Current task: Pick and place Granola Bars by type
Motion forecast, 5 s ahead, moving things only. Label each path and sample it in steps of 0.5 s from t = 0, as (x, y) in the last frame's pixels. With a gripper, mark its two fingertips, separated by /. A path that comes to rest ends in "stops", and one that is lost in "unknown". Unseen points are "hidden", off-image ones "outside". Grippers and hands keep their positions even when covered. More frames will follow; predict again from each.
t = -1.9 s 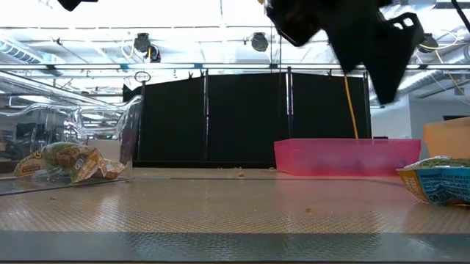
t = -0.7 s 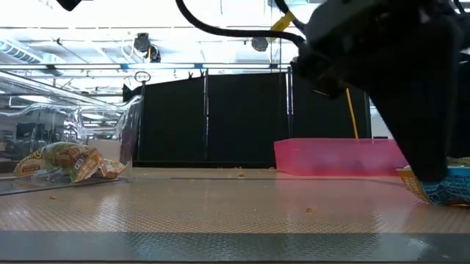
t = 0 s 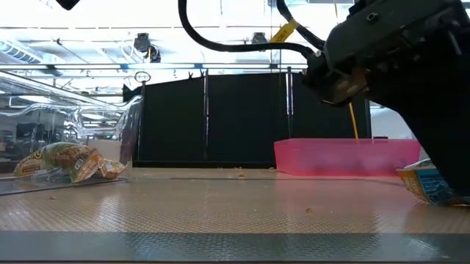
blue and orange granola bar: (449, 183) (449, 183) (426, 126) (350, 23) hidden hidden hidden hidden hidden hidden hidden
robot's left gripper: outside (100, 0)/outside (100, 2)/outside outside outside outside outside outside outside outside outside
robot's right gripper: (438, 198)/(449, 192) (444, 195)/(444, 195) (394, 143)/(394, 143) (311, 49)/(311, 49) (271, 22)/(271, 22) outside outside outside outside outside outside

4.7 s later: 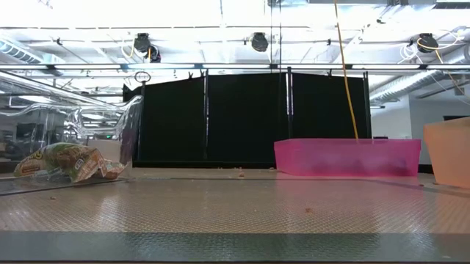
blue and orange granola bar: hidden hidden hidden (51, 12) (31, 54) (22, 100) (19, 138) (26, 157) (37, 146) (21, 172) (21, 172)
green and orange granola bar: (62, 161) (62, 161) (62, 161) (62, 161) (62, 161) (62, 161) (58, 162) (49, 162) stops
robot's left gripper: outside outside outside (37, 32)/(33, 30) outside outside outside outside (65, 106)/(26, 72) outside outside

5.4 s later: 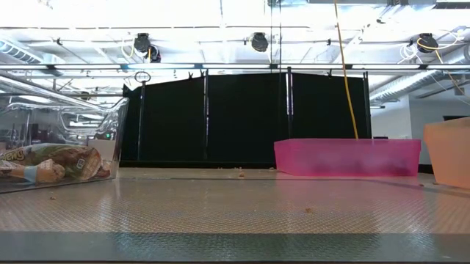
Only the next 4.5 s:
robot's left gripper: outside outside outside (93, 27)/outside (92, 23)/outside (93, 21)/outside (103, 43)/(73, 13) (107, 60)/(81, 33) stops
robot's right gripper: outside outside outside (361, 7)/(349, 33) (364, 30)/(350, 55) (365, 40)/(351, 63) (379, 32)/(357, 57) (376, 64)/(358, 84) (374, 89)/(359, 105) (370, 112)/(360, 123)

